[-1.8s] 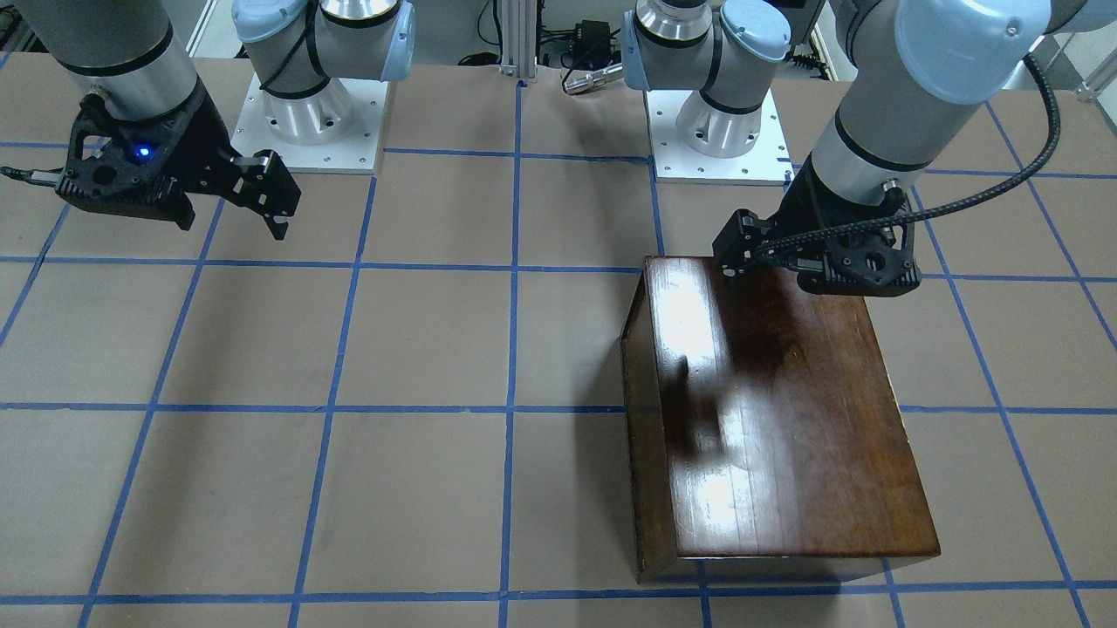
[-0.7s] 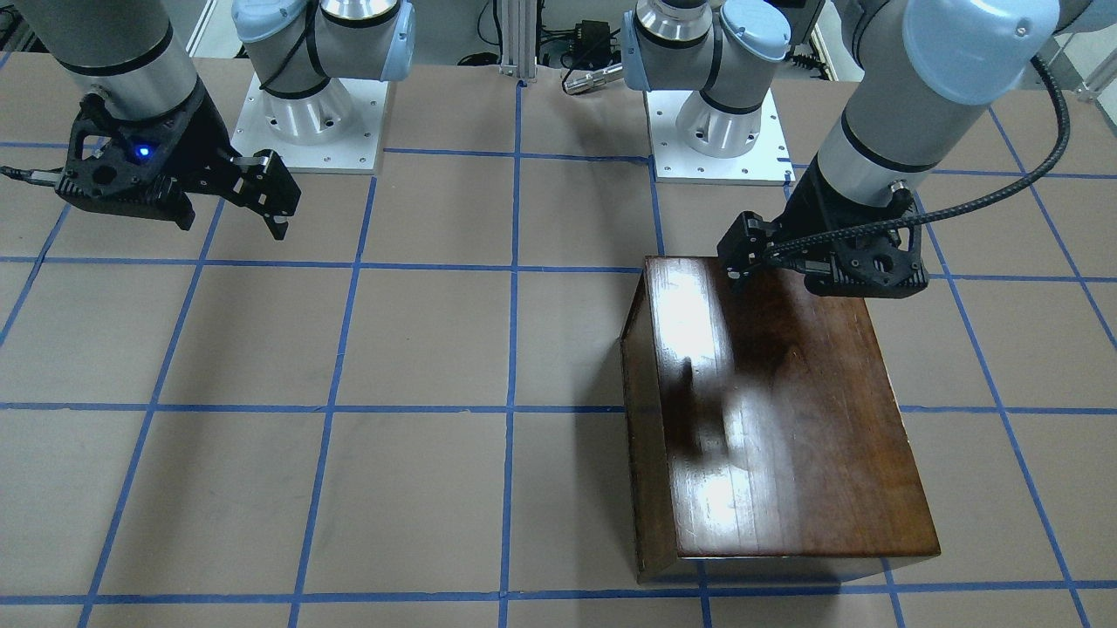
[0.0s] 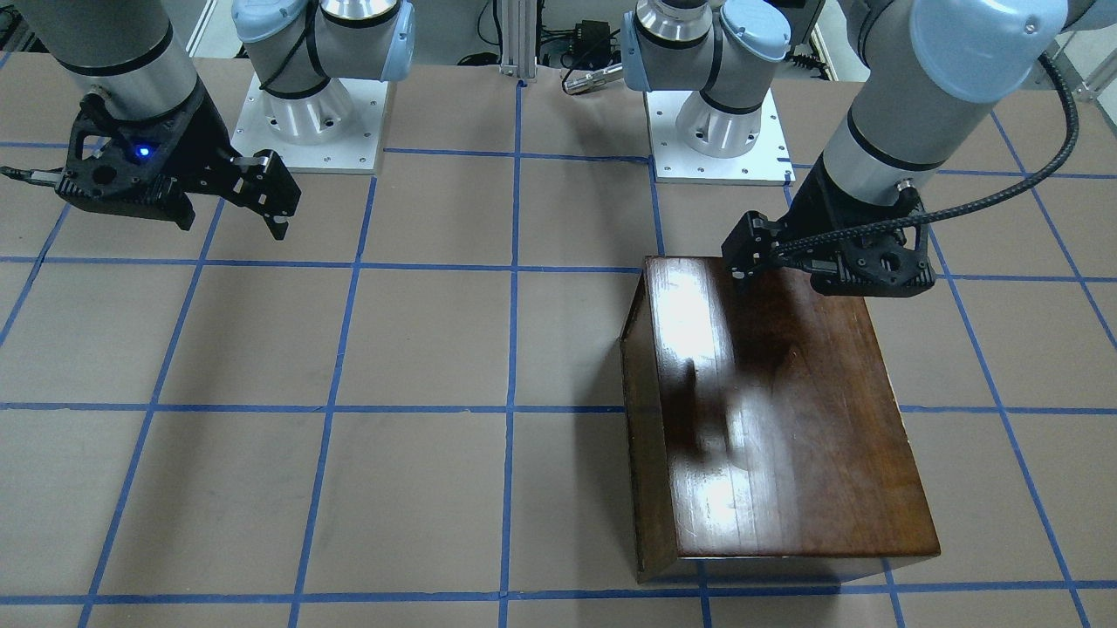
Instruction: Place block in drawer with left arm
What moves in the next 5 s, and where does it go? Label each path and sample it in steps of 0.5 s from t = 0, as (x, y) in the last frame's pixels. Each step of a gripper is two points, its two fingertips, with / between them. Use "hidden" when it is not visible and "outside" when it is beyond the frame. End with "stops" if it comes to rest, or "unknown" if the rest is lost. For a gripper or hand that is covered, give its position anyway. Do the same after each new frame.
robot's left gripper: (819, 289)/(738, 287) (816, 289)/(736, 287) (852, 298)/(775, 302) (943, 319)/(871, 319) (1017, 343)/(949, 338) (1004, 385)/(941, 377) (977, 404)/(917, 390) (951, 405)/(895, 390) (937, 408)/(884, 392) (927, 414)/(876, 398) (925, 417)/(874, 399)

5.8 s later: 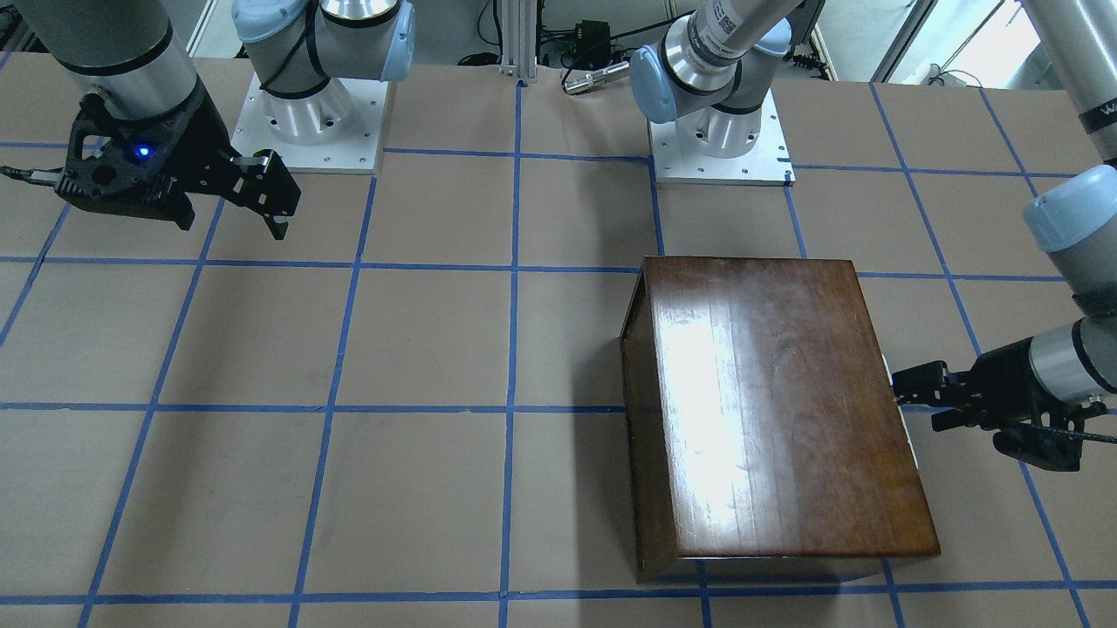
wooden drawer: (773, 413) (783, 413) (792, 413) (805, 413) (818, 413) (831, 413) (843, 413) (854, 413) (866, 413) (873, 413) (878, 413)
robot's left gripper: (929, 423)/(877, 404) (937, 427)/(884, 407) (947, 432)/(894, 411) (961, 432)/(909, 411) (975, 437)/(923, 415) (991, 440)/(937, 418) (1008, 444)/(953, 421) (1016, 449)/(960, 424) (1031, 449)/(975, 425) (1039, 450)/(982, 427) (1049, 453)/(991, 430)

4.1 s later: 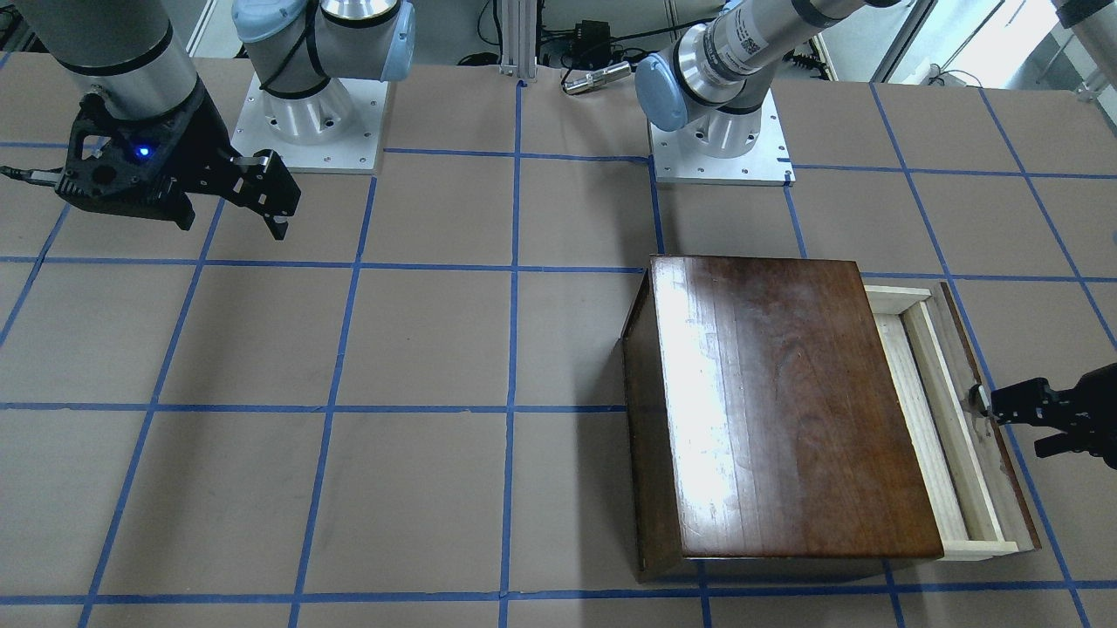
robot's left gripper: (1033, 449)/(977, 425) (1043, 452)/(986, 429) (1050, 453)/(992, 430) (1056, 452)/(997, 429) (1059, 452)/(999, 429) (1053, 439)/(995, 416) (1109, 427)/(1044, 406) outside outside outside outside

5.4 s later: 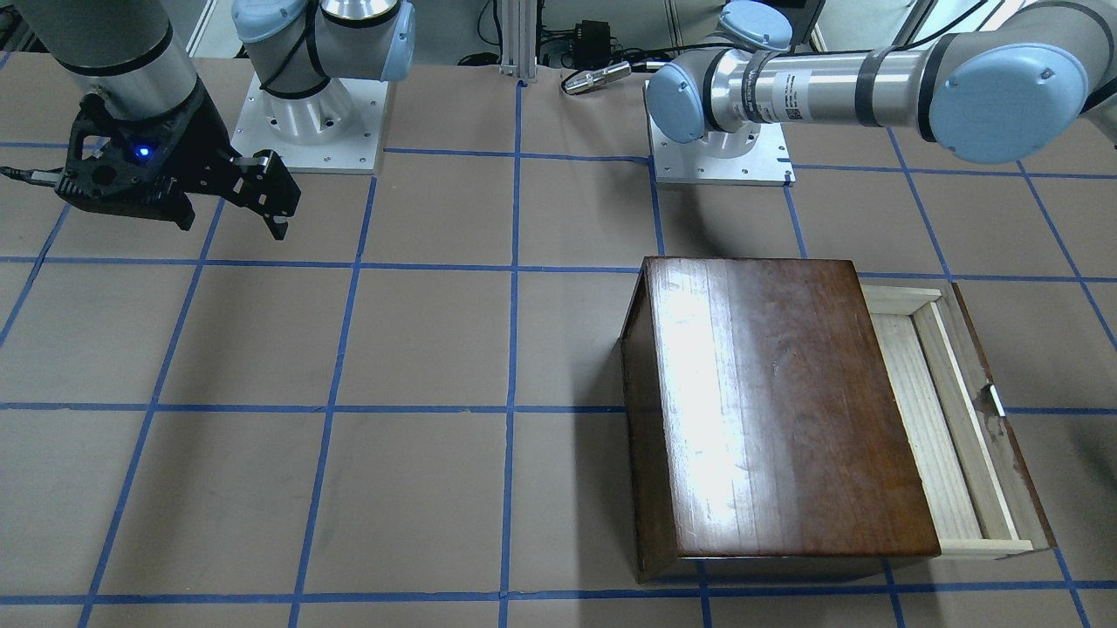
yellow block: hidden hidden hidden hidden hidden hidden (1075, 415) (1041, 418) (987, 422) (941, 425) (933, 424)
robot's left gripper: outside outside outside outside outside outside outside/(1088, 409) (1042, 405)/(1003, 406) (982, 407)/(944, 404) (949, 428)/(912, 423) (952, 420)/(896, 412)

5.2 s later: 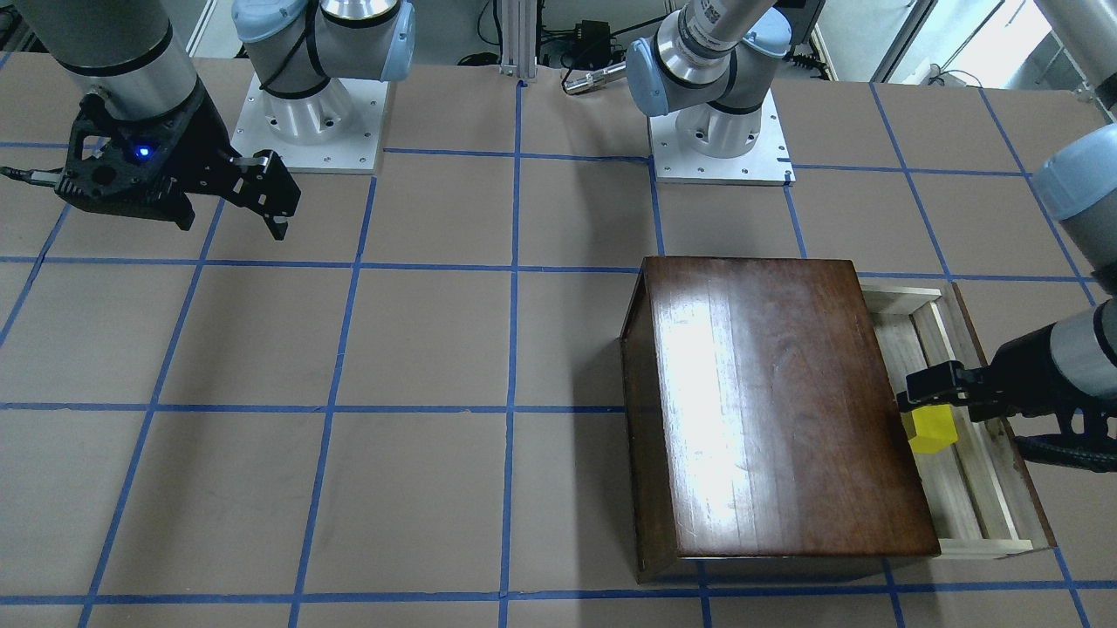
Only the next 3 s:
robot's left gripper: (967, 413)/(901, 404) (990, 388)/(915, 383) (990, 350)/(901, 352) (904, 343)/(815, 344) (848, 322)/(761, 320) (812, 295)/(731, 293) (810, 288)/(729, 286)

